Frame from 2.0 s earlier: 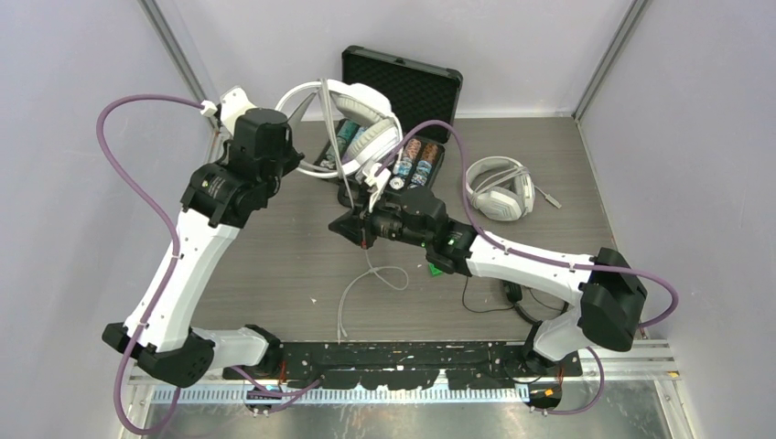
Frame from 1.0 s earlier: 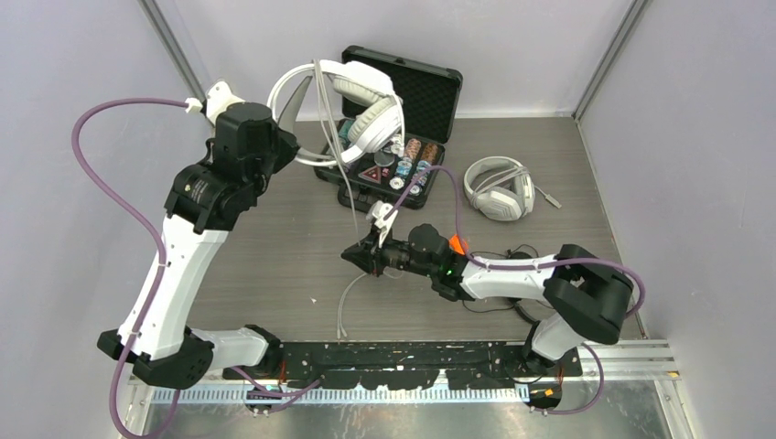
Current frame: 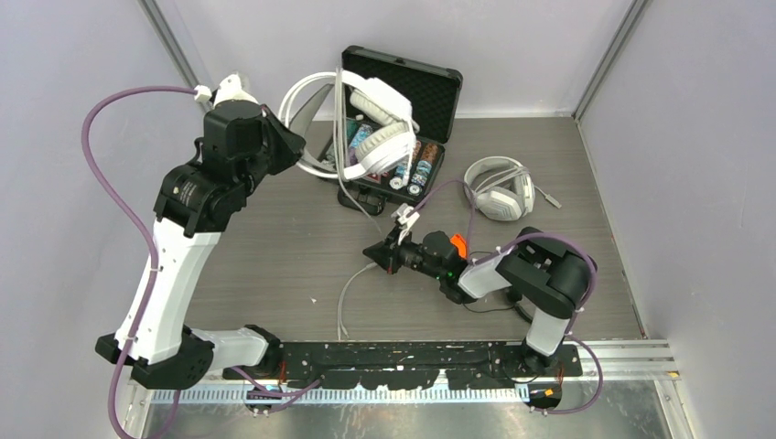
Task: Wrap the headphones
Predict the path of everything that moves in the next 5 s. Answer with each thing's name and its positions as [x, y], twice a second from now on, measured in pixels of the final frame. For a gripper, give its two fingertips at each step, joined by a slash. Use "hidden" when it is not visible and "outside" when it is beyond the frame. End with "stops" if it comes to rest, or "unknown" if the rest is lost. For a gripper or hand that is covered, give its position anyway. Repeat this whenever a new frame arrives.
white headphones with grey cable: [349, 125] [358, 168] [356, 211] [339, 233] [336, 229] [340, 222] [341, 215] [347, 200] [344, 187] [341, 169] [339, 155]
robot's left gripper: [299, 140]/[301, 139] [316, 162]/[319, 162] [314, 179]/[316, 180] [310, 186]/[312, 188] [309, 180]/[311, 182] [309, 174]/[311, 176] [303, 173]/[305, 175] [297, 168]/[300, 169] [291, 168]/[294, 169] [284, 166]/[287, 166] [288, 164]/[290, 163]
robot's right gripper: [365, 249]/[365, 248] [377, 208]/[378, 208] [384, 188]/[385, 188] [385, 202]/[385, 202] [389, 220]/[390, 220] [380, 206]/[380, 206] [368, 198]/[368, 198] [349, 179]/[349, 179] [337, 183]/[338, 184] [325, 202]/[326, 202] [318, 215]/[320, 215]

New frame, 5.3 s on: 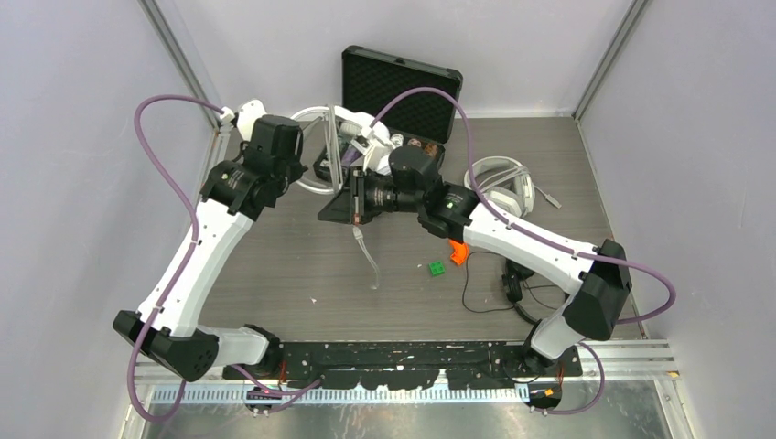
white headphones with grey cable: [339, 149] [342, 144] [342, 140] [342, 134] [342, 127] [342, 120] [341, 114] [342, 112] [350, 112] [358, 111] [369, 116]
robot's left gripper: [288, 165]/[290, 163] [292, 163]/[294, 162] [290, 162]/[292, 160] [291, 155]/[293, 153] [292, 152]/[294, 151] [296, 150]/[298, 148] [299, 144]/[300, 142] [299, 142]/[301, 141] [304, 139]/[306, 137] [316, 139]/[318, 137] [319, 139]/[321, 137]
robot's right gripper: [319, 218]/[320, 218] [330, 222]/[332, 221] [329, 222]/[331, 221] [335, 232]/[337, 230] [341, 240]/[346, 236] [347, 256]/[353, 248] [347, 244]/[356, 231] [364, 250]/[373, 232] [371, 242]/[384, 216] [353, 232]/[364, 204] [355, 216]/[357, 212]

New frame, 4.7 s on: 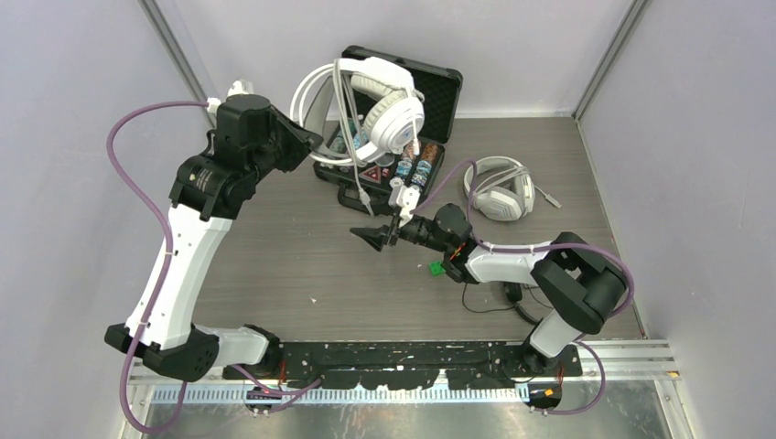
white headphones with grey cable: [360, 112] [377, 120] [372, 163] [367, 206] [361, 249] [356, 254] [329, 267] [305, 271] [309, 265] stops
robot's left gripper: [317, 139]/[319, 137] [334, 139]/[335, 137] [354, 155]/[356, 155] [354, 191]/[355, 193] [365, 195]/[365, 197] [355, 205]/[355, 207] [320, 226]/[321, 228] [302, 229]/[302, 231] [297, 221]/[299, 237] [303, 197]/[310, 222] [308, 164]/[336, 190]
robot's right gripper: [350, 228]/[359, 206] [370, 207]/[370, 206] [393, 196]/[394, 195] [399, 241]/[399, 241] [403, 261]/[403, 261] [391, 269]/[391, 269] [364, 274]/[364, 274] [364, 275]/[366, 275] [363, 277]/[365, 277] [359, 273]/[363, 273] [373, 267]/[384, 270]

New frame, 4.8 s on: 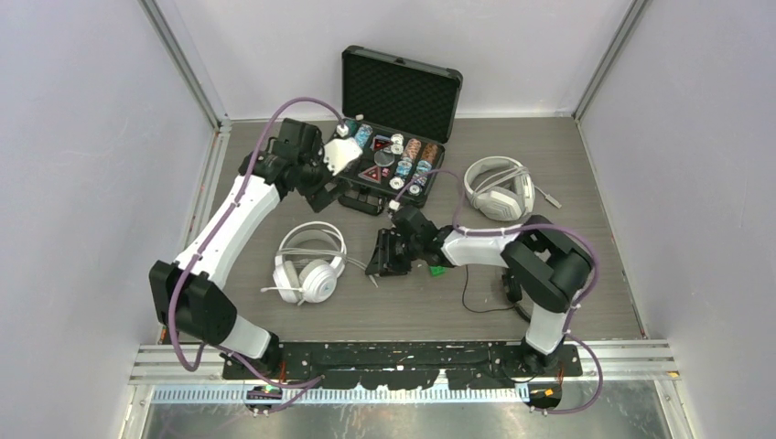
black headphones with thin cable: [535, 287] [535, 287] [535, 287] [535, 287] [535, 287] [526, 279] [510, 263] [487, 240] [454, 206] [425, 175] [415, 175]
robot's left gripper: [307, 170]/[328, 201] [301, 173]/[336, 191] [301, 211]/[335, 224] [301, 212]/[335, 228] [300, 212]/[334, 228] [299, 211]/[334, 227] [297, 210]/[332, 226] [312, 210]/[344, 225] [346, 192]/[371, 209] [386, 184]/[408, 214] [386, 175]/[408, 209]
robot's right gripper: [367, 272]/[377, 274] [394, 244]/[406, 250] [471, 244]/[491, 260] [498, 261]/[525, 275] [497, 282]/[523, 289] [504, 281]/[514, 283] [492, 257]/[502, 261] [490, 220]/[498, 227] [484, 174]/[488, 184] [447, 155]/[447, 165] [443, 151]/[441, 162]

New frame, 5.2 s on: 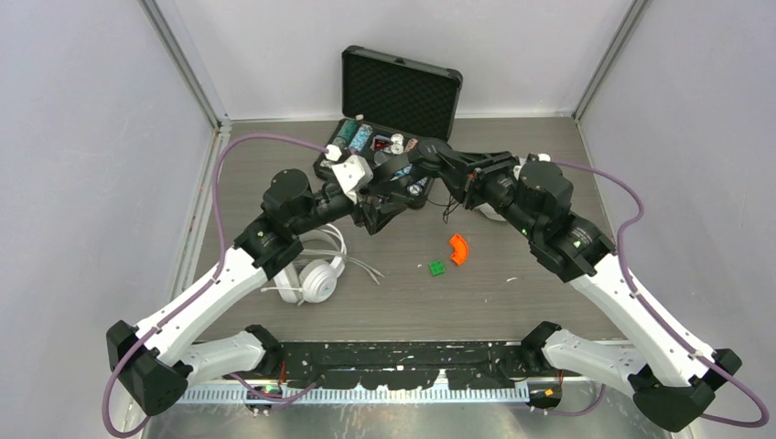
black headphones with thin cable: [410, 175] [397, 184] [383, 188] [384, 198] [385, 208] [388, 199] [382, 172] [383, 170] [381, 173] [378, 176] [368, 187]
robot's left gripper: [389, 174]/[406, 205] [394, 187]/[399, 195] [379, 173]/[386, 179] [380, 181]/[386, 185] [387, 194]/[392, 197] [365, 174]/[385, 186] [324, 162]/[352, 178] [337, 134]/[365, 154] [339, 134]/[357, 148] [344, 141]/[356, 150] [344, 155]/[345, 156]
robot's right gripper: [438, 152]/[435, 163] [443, 147]/[438, 172] [443, 175]/[464, 168] [419, 197]/[438, 166] [403, 199]/[415, 171] [401, 187]/[407, 178] [415, 162]/[424, 159] [407, 167]/[416, 167] [405, 170]/[413, 170] [403, 170]/[411, 171] [397, 176]/[405, 172]

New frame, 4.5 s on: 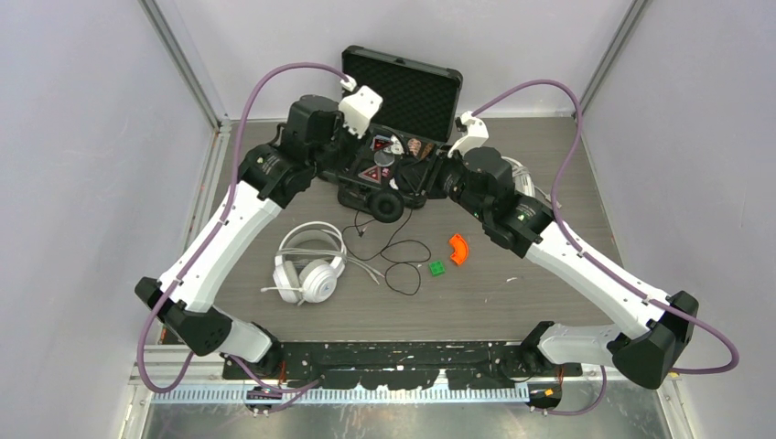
black headphones with thin cable: [378, 176] [369, 186] [360, 194] [359, 193] [363, 182] [370, 151] [366, 117] [367, 118] stops
robot's left gripper: [344, 139]/[356, 149] [345, 154]/[346, 155] [335, 162]/[337, 163] [335, 161]/[337, 162] [337, 157]/[338, 159] [333, 125]/[335, 126] [326, 89]/[327, 89] [331, 96]/[333, 96] [320, 99]/[321, 100] [324, 103]/[326, 103] [325, 105]/[327, 106]
robot's right gripper: [403, 170]/[411, 171] [397, 174]/[405, 171] [394, 180]/[403, 172] [396, 180]/[404, 170] [399, 184]/[410, 173] [413, 199]/[435, 179] [400, 219]/[422, 197] [380, 221]/[394, 198] [391, 200]/[401, 192] [336, 189]/[349, 184] [329, 185]/[346, 181]

